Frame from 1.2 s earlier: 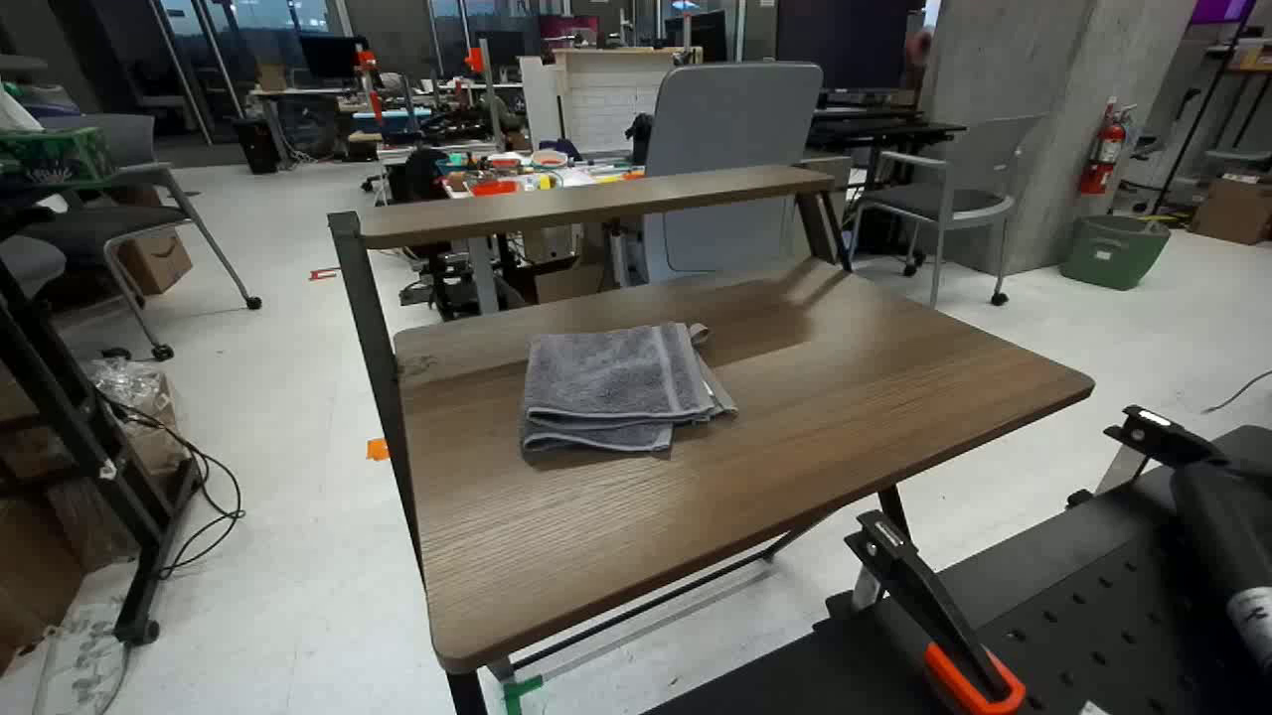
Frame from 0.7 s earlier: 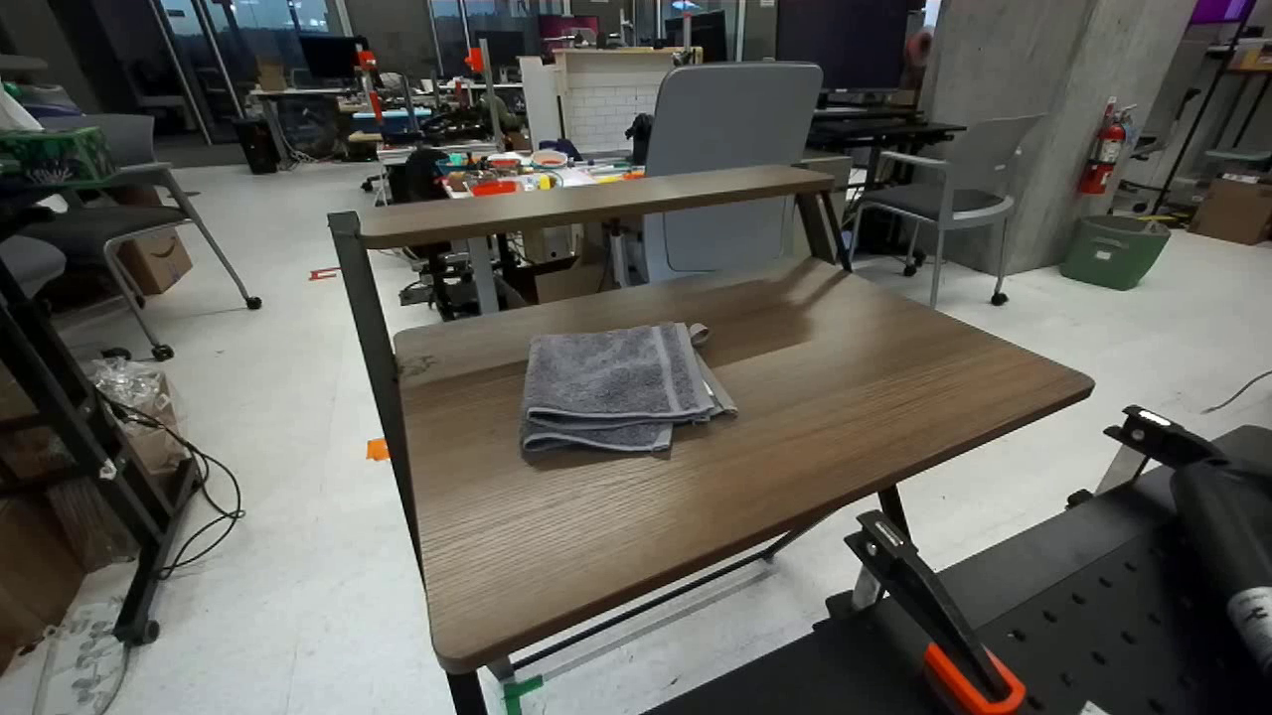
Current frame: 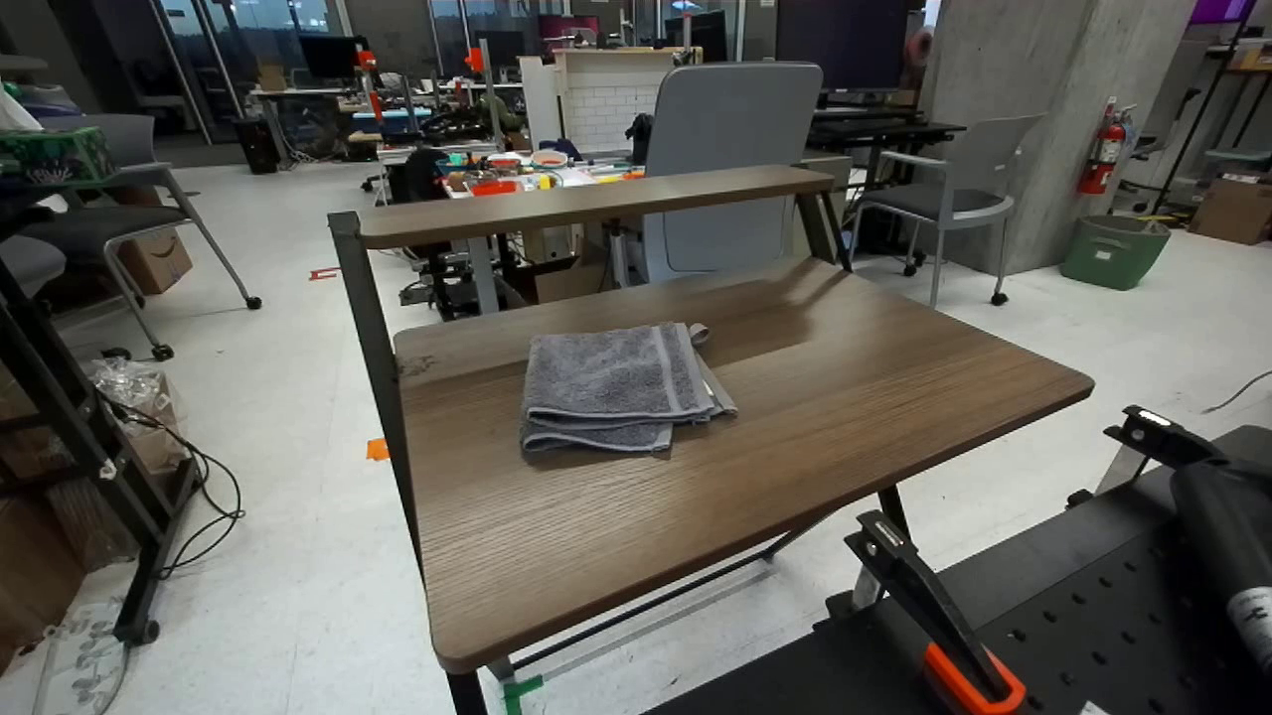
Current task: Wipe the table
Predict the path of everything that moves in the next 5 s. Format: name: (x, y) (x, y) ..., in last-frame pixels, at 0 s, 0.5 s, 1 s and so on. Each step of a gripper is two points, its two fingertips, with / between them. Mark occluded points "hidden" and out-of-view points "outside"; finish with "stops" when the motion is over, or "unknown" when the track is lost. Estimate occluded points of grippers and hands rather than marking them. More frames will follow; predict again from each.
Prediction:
folded gray towel: (616, 385) (616, 385) (616, 385) (616, 385) (616, 385) (616, 385) (616, 385) (617, 385) (629, 383) (677, 364) (725, 346)
gripper: outside outside outside (669, 184)/(558, 199) (641, 278)/(541, 299) (601, 330)/(504, 334) (617, 346)/(527, 345) (635, 366)/(547, 365) (664, 363)/(581, 359) (713, 353)/(637, 345) (769, 354)/(698, 343)

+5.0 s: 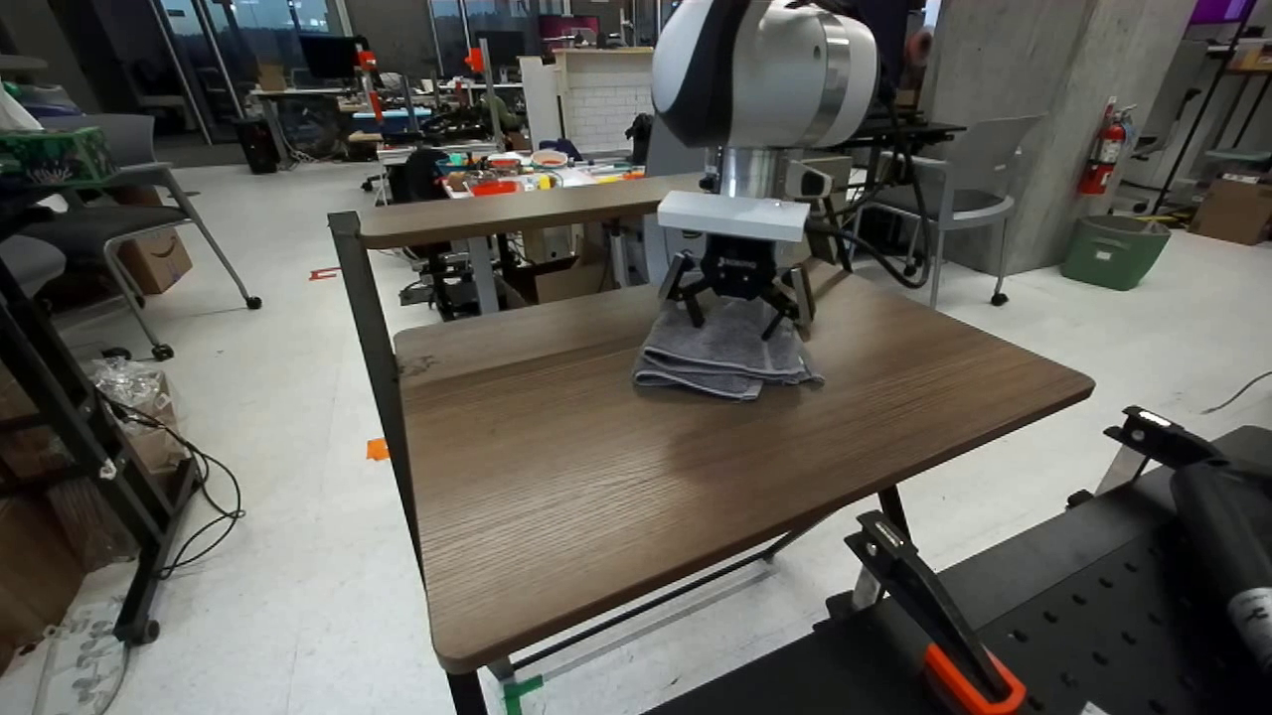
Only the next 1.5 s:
folded gray towel: (725, 346) (798, 337) (846, 336) (851, 342)
gripper: (769, 354)/(698, 343) (836, 353)/(766, 341) (895, 347)/(823, 336) (899, 313)/(815, 307)

